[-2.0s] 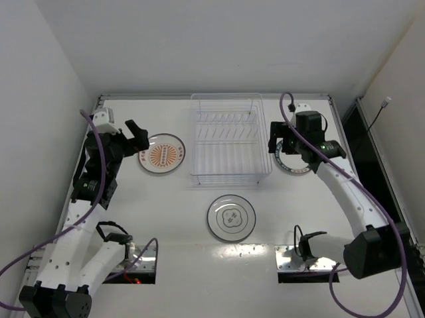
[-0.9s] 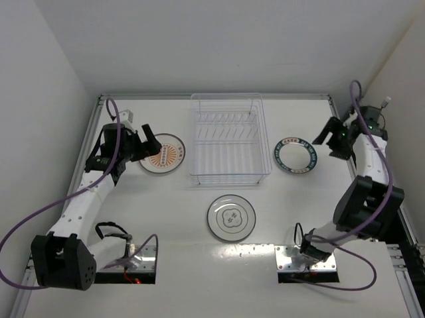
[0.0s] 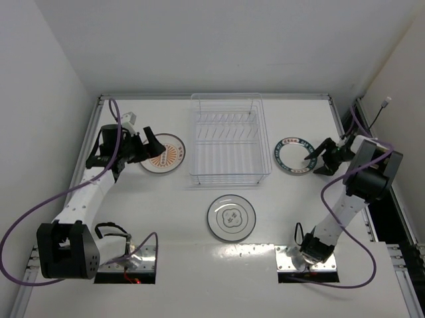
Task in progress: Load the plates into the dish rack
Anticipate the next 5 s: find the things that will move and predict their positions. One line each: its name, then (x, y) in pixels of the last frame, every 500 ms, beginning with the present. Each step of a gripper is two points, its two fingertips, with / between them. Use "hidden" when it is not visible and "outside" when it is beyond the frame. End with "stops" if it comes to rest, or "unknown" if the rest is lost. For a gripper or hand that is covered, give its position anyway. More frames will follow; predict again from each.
green-rimmed white plate: (296, 156) (290, 150) (289, 149) (295, 142) (297, 134) (298, 111) (276, 106) (269, 110) (264, 113) (255, 112) (254, 118)
robot's right gripper: (306, 160)/(313, 170) (308, 158)/(309, 159) (307, 158)/(307, 158) (312, 137)/(312, 137) (316, 134)/(316, 134) (318, 107)/(318, 107) (295, 98)/(295, 98) (280, 101)/(280, 101) (277, 103)/(277, 103) (263, 109)/(263, 109) (257, 105)/(275, 105)

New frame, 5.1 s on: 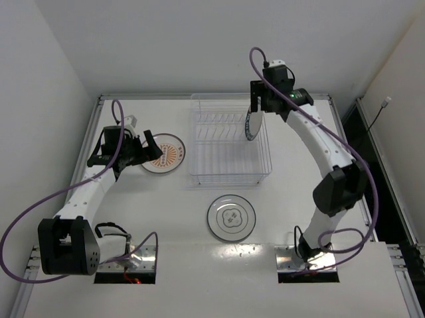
white plate with black line pattern: (231, 218) (231, 218) (231, 218) (231, 218) (231, 218) (227, 215) (224, 208) (234, 200) (256, 164) hidden hidden
robot's left gripper: (143, 157)/(162, 152) (143, 158)/(161, 153) (139, 157)/(159, 152) (137, 157)/(157, 152) (136, 156)/(156, 151) (137, 156)/(157, 151) (135, 156)/(156, 151) (134, 156)/(154, 151) (133, 157)/(154, 151) (132, 159)/(153, 153) (131, 160)/(152, 154)
robot's right gripper: (258, 105)/(279, 104) (261, 148)/(283, 149) (258, 196)/(267, 204) (256, 213)/(266, 222) (249, 214)/(260, 223) (244, 219)/(248, 223) (243, 217)/(243, 217) (253, 205)/(253, 205) (275, 145)/(275, 145) (261, 99)/(261, 99) (258, 97)/(258, 97)

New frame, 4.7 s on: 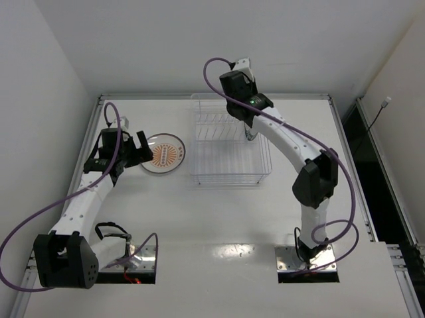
orange sunburst plate: (161, 153) (161, 153) (161, 153) (161, 153) (163, 153) (166, 150) (163, 135) (186, 134) (217, 126) (239, 106) (245, 113)
robot's left gripper: (132, 159)/(152, 153) (132, 161)/(152, 155) (132, 163)/(153, 156) (140, 181)/(155, 170) (149, 174)/(156, 165) (150, 162)/(150, 162) (139, 139)/(139, 139) (155, 138)/(155, 138) (182, 148)/(183, 147) (147, 138)/(167, 131) (130, 161)/(153, 155)
robot's right gripper: (257, 95)/(257, 95) (257, 96)/(257, 96) (247, 110)/(255, 108) (227, 111)/(251, 105) (228, 141)/(249, 133) (235, 141)/(255, 133) (225, 151)/(240, 145) (217, 144)/(226, 146) (218, 139)/(219, 139) (254, 91)/(255, 91) (251, 111)/(252, 111)

